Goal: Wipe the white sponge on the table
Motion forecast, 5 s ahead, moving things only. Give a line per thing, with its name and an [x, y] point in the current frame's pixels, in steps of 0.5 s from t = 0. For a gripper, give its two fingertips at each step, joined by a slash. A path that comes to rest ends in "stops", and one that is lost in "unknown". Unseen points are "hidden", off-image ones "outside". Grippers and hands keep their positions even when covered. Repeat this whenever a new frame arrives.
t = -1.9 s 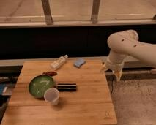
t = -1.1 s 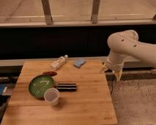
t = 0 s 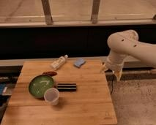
robot's right gripper: [101, 74]/[117, 80] [98, 71]/[113, 76] [89, 66]/[104, 70] [82, 61]/[96, 64] [76, 59]/[90, 61] [77, 60]/[91, 61] [76, 61]/[89, 61] [75, 60]/[88, 60] [75, 59]/[86, 59] [74, 59]/[86, 58] [74, 58]/[85, 58]

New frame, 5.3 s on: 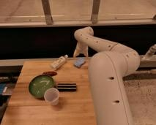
light blue sponge: [79, 63] [79, 63] [79, 63] [79, 63] [80, 63] [80, 63] [80, 63] [79, 65] [83, 66] [89, 68] [85, 64]
robot's right gripper: [74, 58]/[86, 58] [75, 59]/[86, 58] [74, 58]/[85, 57] [72, 58]/[83, 57] [75, 60]/[85, 60] [76, 64]/[86, 64] [79, 65]/[82, 65] [80, 65]/[81, 65] [83, 68]/[84, 68] [90, 67]/[91, 67] [86, 64]/[87, 64]

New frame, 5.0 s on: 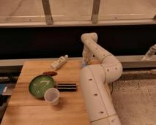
light blue sponge: [85, 64] [80, 67] [75, 70] [86, 71] [82, 67] [79, 63] [76, 67] [82, 71] [89, 67] [84, 65] [79, 64]
robot's right gripper: [86, 64]/[87, 64] [78, 64]/[78, 64] [76, 70]/[77, 70] [87, 71]/[88, 71] [87, 67]/[87, 67] [80, 64]/[81, 64] [76, 68]/[77, 68] [83, 71]/[84, 71] [90, 68]/[91, 68] [88, 64]/[88, 64] [81, 63]/[82, 63]

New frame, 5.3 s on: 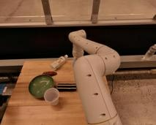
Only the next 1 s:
light blue sponge: [76, 63] [77, 69] [82, 70]
robot's right gripper: [78, 63]/[79, 63] [76, 70]/[76, 70] [84, 71]/[85, 72]

